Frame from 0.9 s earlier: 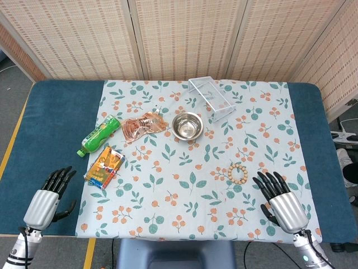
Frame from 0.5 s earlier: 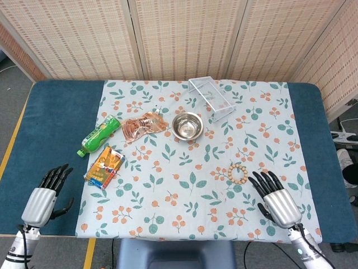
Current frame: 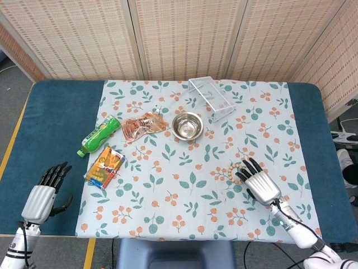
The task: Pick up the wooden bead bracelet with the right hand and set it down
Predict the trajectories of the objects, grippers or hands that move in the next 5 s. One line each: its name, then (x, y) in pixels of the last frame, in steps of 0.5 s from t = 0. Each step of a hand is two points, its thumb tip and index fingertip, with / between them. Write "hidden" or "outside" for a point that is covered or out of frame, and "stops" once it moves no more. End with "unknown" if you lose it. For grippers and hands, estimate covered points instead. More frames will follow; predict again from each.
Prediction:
wooden bead bracelet: (238, 174) (238, 174) (238, 174) (238, 174) (233, 176) (225, 170) (214, 180) (210, 183) (206, 186) (201, 190) (200, 192)
left robot hand: (72, 196)/(72, 166) (74, 196)/(75, 167) (75, 196)/(76, 167) (75, 194)/(75, 166) (76, 194)/(76, 166) (78, 195)/(78, 166) stops
right robot hand: (247, 189)/(235, 173) (246, 187)/(238, 175) (243, 186)/(237, 176) (241, 185)/(236, 176) (236, 180)/(232, 177) (231, 172)/(224, 177) (217, 188)/(208, 185) (211, 195)/(203, 188) (207, 198)/(199, 191) (202, 202)/(195, 194) (200, 205)/(193, 196)

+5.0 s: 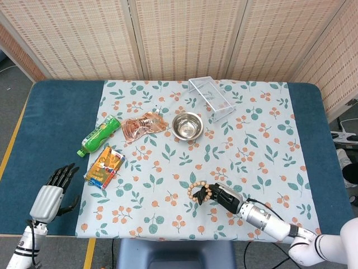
wooden bead bracelet: (200, 192) (200, 189) (200, 189) (200, 191) (201, 191) (204, 192) (207, 190) (209, 185) (218, 172) (224, 176) (225, 176)
right robot hand: (200, 205)/(193, 196) (201, 201)/(194, 189) (200, 202)/(194, 189) (199, 202)/(194, 191) (201, 202)/(195, 191) (203, 201)/(198, 191) (205, 199)/(201, 190) (210, 193)/(204, 187) (227, 172)/(215, 175) (228, 174)/(223, 173) (235, 176)/(224, 169)

